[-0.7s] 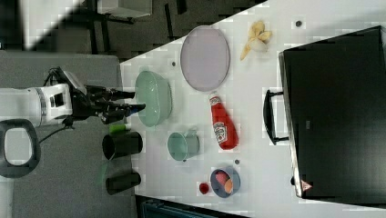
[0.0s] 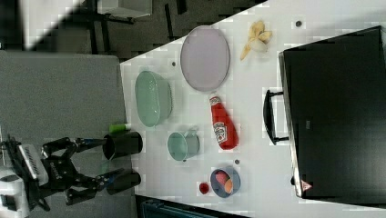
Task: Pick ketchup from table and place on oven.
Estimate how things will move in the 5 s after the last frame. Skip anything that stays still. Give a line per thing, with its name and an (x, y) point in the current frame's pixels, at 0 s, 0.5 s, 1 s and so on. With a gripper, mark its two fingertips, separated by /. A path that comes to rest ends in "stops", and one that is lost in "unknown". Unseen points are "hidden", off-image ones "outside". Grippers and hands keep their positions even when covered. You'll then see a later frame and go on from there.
red ketchup bottle: (224, 123) (224, 123) (224, 123) (224, 123) (215, 121) (207, 119) (194, 117) (139, 115) (105, 113) (183, 107) (261, 101)
black two-finger gripper: (106, 142)/(124, 170) (161, 143)/(165, 156) (206, 140)/(199, 141) (221, 129)/(215, 129) (219, 130)/(212, 130) (216, 132)/(208, 132) (210, 133)/(200, 134) (159, 136)/(146, 138) (126, 137)/(113, 141) (189, 132)/(186, 140) (251, 128)/(258, 138)

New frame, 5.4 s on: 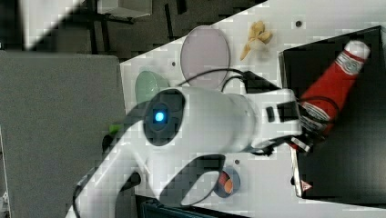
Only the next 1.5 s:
black two-finger gripper: (306, 123)/(322, 137) (302, 123)/(318, 137) (289, 120)/(297, 133) (264, 112)/(251, 120)

